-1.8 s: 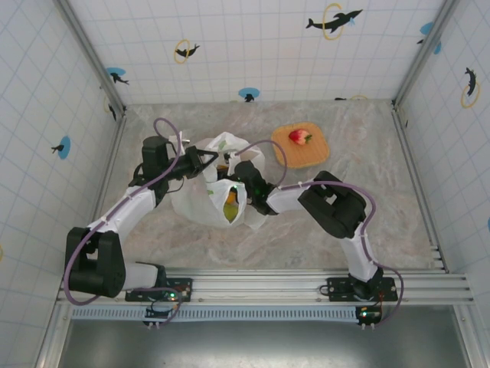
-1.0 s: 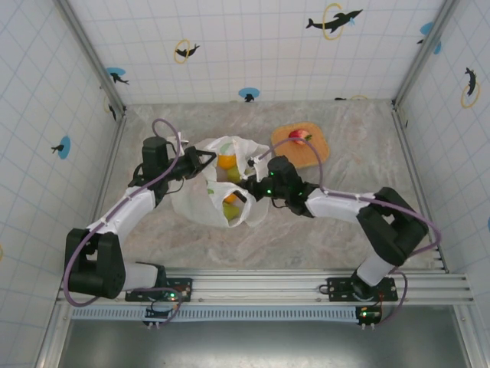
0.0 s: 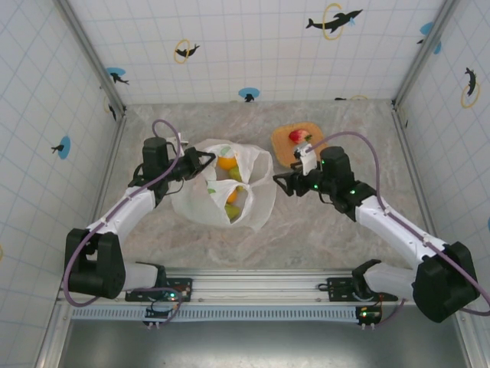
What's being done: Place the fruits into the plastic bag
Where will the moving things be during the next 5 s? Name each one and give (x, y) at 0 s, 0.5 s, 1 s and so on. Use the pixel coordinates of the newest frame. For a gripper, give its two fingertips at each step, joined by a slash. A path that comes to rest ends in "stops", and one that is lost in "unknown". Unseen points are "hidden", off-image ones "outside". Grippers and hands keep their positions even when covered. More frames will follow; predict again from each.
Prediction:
red strawberry: (300, 136) (300, 136) (300, 136) (300, 136) (299, 136) (298, 138) (298, 140) (294, 150) (275, 192) (245, 191) (230, 184)
robot's right gripper: (274, 178)/(290, 167) (295, 148)/(321, 143) (294, 133)/(317, 130) (287, 131)/(308, 129) (285, 137)/(302, 134) (284, 146)/(297, 140) (285, 143)/(297, 137) (287, 159)/(300, 153) (272, 206)/(282, 196) (239, 202)/(249, 192) (215, 185)/(226, 177)

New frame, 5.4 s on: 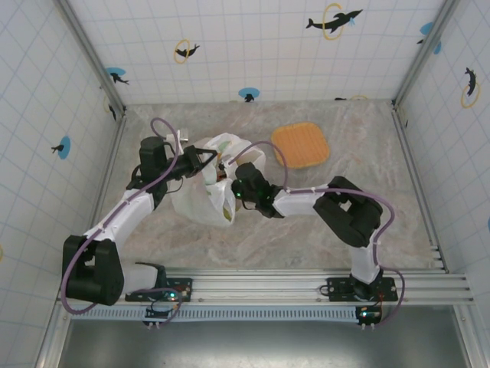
white plastic bag: (216, 179) (216, 180) (217, 180) (220, 182) (221, 183) (222, 183) (223, 184) (229, 184) stops
orange: (224, 159) hidden hidden (225, 161) (226, 160) (226, 160) (227, 161) (232, 160) stops
orange: hidden (229, 199) (230, 199) (232, 198) (232, 198) (232, 198) (232, 198) (239, 195) stops
green pear: (227, 211) (229, 211) (229, 211) (231, 212) (231, 212) (231, 212) (232, 212) (236, 210) stops
robot's right gripper: (204, 186)/(216, 179) (193, 185)/(205, 179) (192, 184)/(208, 176) (203, 182)/(218, 173) (227, 195)/(241, 183) (241, 200)/(256, 187) (248, 201)/(262, 186) (259, 190)/(276, 176) (248, 206)/(261, 190) (251, 204)/(263, 186) (265, 201)/(281, 184)

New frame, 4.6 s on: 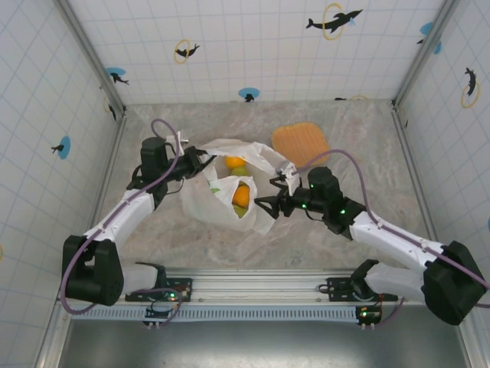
white plastic bag: (230, 185) (231, 185) (231, 185) (231, 185) (234, 185) (236, 185) (240, 186) (240, 185) (240, 184) (240, 180) (232, 160)
orange: (241, 196) (241, 197) (242, 197) (242, 197) (243, 196) (244, 195) (246, 195) hidden hidden hidden (247, 155)
green pear: (239, 209) (239, 209) (240, 209) (240, 209) (241, 211) (242, 214) (243, 218) hidden hidden hidden (247, 167)
robot's left gripper: (216, 154)/(216, 154) (215, 154)/(215, 154) (215, 155)/(215, 155) (215, 155)/(215, 155) (215, 156)/(216, 155) (197, 147)/(209, 143) (247, 169)/(264, 182) (247, 191)/(258, 210) (255, 196)/(262, 213) (263, 201)/(263, 201) (205, 127)/(205, 127)
robot's right gripper: (255, 200)/(269, 183) (267, 200)/(283, 183) (267, 190)/(284, 168) (257, 196)/(268, 178) (259, 178)/(260, 178) (261, 162)/(261, 162) (264, 155)/(264, 155) (263, 156)/(263, 156) (263, 156)/(263, 156) (266, 153)/(266, 153) (280, 114)/(280, 114)

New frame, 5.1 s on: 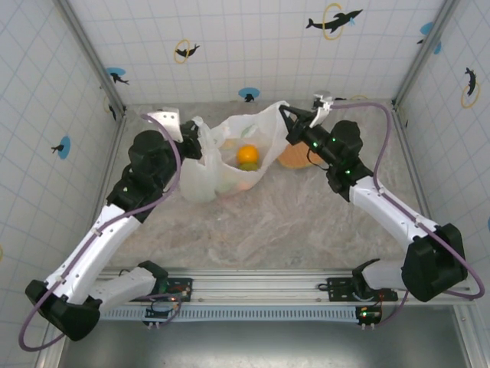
white plastic bag: (230, 155) (232, 145) (231, 143) (235, 146) (242, 151) (249, 179) (251, 181) stops
green pear: (247, 167) hidden hidden hidden (220, 166) hidden hidden hidden hidden hidden hidden
robot's left gripper: (198, 121)/(198, 121) (175, 102)/(175, 102) (177, 96)/(177, 96) (202, 117)/(204, 117) (191, 123)/(211, 129) (184, 143)/(208, 148) (152, 168)/(177, 157) (133, 192)/(158, 179) (138, 192)/(164, 183) (137, 193)/(163, 186) (141, 193)/(167, 186)
robot's right gripper: (282, 107)/(282, 107) (276, 81)/(276, 81) (262, 65)/(262, 65) (262, 80)/(262, 80) (265, 97)/(282, 95) (287, 113)/(315, 106) (319, 137)/(350, 134) (348, 168)/(377, 175) (343, 193)/(369, 199) (342, 192)/(370, 196) (344, 188)/(371, 193)

